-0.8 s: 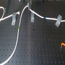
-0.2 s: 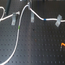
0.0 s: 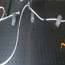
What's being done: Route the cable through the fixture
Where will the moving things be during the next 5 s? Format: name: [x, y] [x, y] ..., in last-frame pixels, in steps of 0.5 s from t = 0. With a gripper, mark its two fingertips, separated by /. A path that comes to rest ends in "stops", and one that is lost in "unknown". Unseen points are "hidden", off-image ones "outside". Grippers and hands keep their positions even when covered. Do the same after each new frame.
white cable with colored bands: [21, 17] [21, 17] [20, 16] [20, 16] [20, 16] [19, 17] [19, 17] [20, 17] [20, 17] [20, 18] [20, 19]
robot gripper: [29, 9]/[30, 9] [29, 9]/[31, 9] [29, 9]/[31, 9] [29, 9]/[31, 9] [29, 10]/[30, 10] [28, 12]/[30, 11] [29, 12]/[30, 12] [29, 12]/[31, 12] [30, 12]/[31, 12] [30, 14]/[32, 14] [31, 15]/[32, 15]

